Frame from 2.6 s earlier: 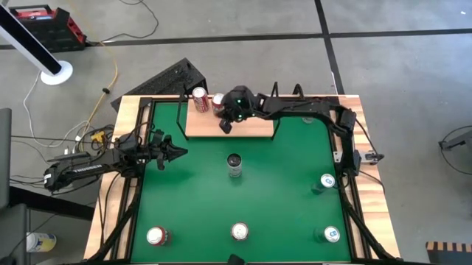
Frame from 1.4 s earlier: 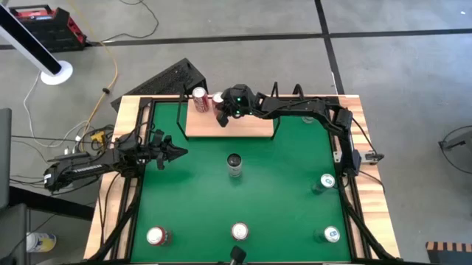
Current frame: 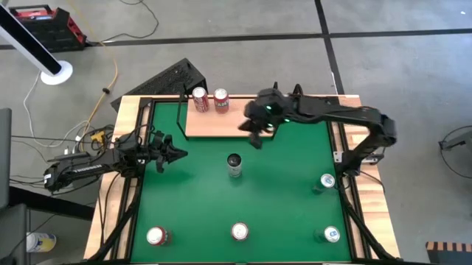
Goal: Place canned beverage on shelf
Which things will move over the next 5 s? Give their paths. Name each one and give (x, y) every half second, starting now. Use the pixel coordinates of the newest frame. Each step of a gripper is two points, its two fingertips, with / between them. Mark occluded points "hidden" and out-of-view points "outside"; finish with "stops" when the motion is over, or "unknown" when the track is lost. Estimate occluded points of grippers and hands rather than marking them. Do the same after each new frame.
slim blue and silver can: (323, 184) (323, 184) (323, 184) hidden hidden hidden hidden hidden (269, 144) hidden hidden
robot's right gripper: (239, 128)/(239, 128) (285, 169)/(285, 168) (315, 186)/(316, 186) (321, 191)/(338, 189) (319, 181)/(338, 181) (318, 180)/(338, 180) (319, 181)/(333, 181) (304, 173)/(318, 171) (270, 140)/(282, 134) (250, 111)/(257, 101) (244, 104)/(247, 93)

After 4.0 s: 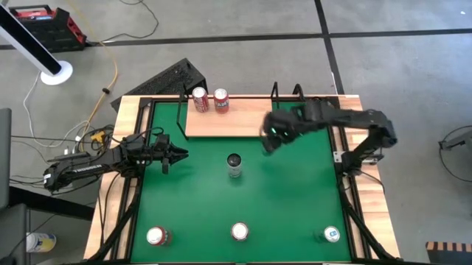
slim blue and silver can: (269, 144) hidden hidden hidden (248, 107) stops
robot's right gripper: (270, 140)/(282, 134) (250, 111)/(257, 101) (244, 104)/(247, 93) (247, 105)/(250, 94) (246, 106)/(250, 94) (246, 110)/(250, 99) (244, 111)/(249, 98) (248, 99)/(256, 85) (256, 111)/(260, 101) (254, 116)/(254, 116) (250, 115)/(250, 115)

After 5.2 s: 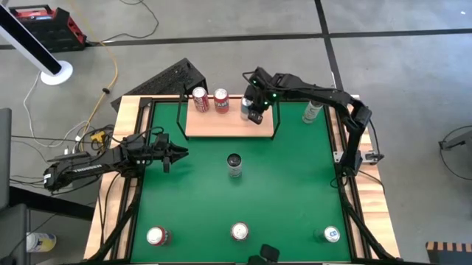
robot's right gripper: (248, 113)/(248, 112) (244, 106)/(244, 106) (244, 105)/(244, 105) (244, 103)/(244, 102) (245, 99)/(246, 99) (284, 97)/(285, 96) (318, 90)/(322, 89) (315, 95)/(332, 97) (306, 102)/(324, 103) (307, 104)/(321, 105) (307, 88)/(322, 88)

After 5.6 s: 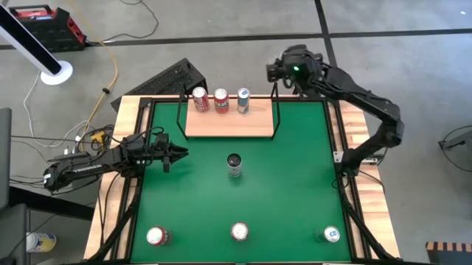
robot's right gripper: (278, 58)/(293, 54) (264, 64)/(278, 58) (260, 77)/(273, 70) (257, 87)/(268, 80) (259, 91)/(269, 84) (256, 95)/(266, 88) (259, 93)/(270, 87) (260, 92)/(272, 87) (259, 92)/(270, 87) (259, 92)/(271, 87) (257, 95)/(269, 91)

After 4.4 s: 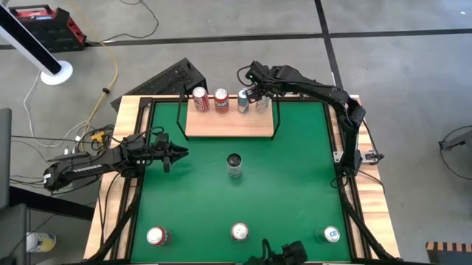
robot's right gripper: (258, 92)/(270, 88) (258, 95)/(270, 90) (255, 100)/(271, 93) (255, 94)/(270, 87) (253, 92)/(267, 80) (258, 150)/(264, 129) (238, 235)/(236, 208) (239, 251)/(234, 227) (241, 240)/(236, 217) (242, 241)/(237, 219) (241, 243)/(236, 221)

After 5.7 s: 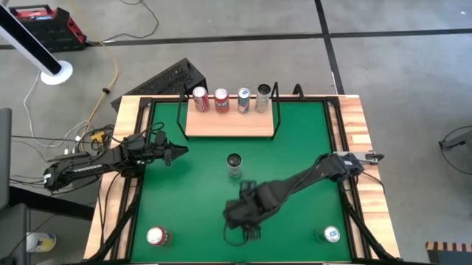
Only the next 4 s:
dark red soda can: hidden hidden (243, 115) (239, 117) (235, 119) stops
robot's right gripper: (245, 220)/(245, 202) (251, 155)/(252, 137) (240, 117)/(242, 102) (234, 122)/(237, 109) (231, 122)/(234, 108) (229, 123)/(232, 109) (229, 122)/(233, 107) (228, 116)/(233, 100) (241, 120)/(247, 110)

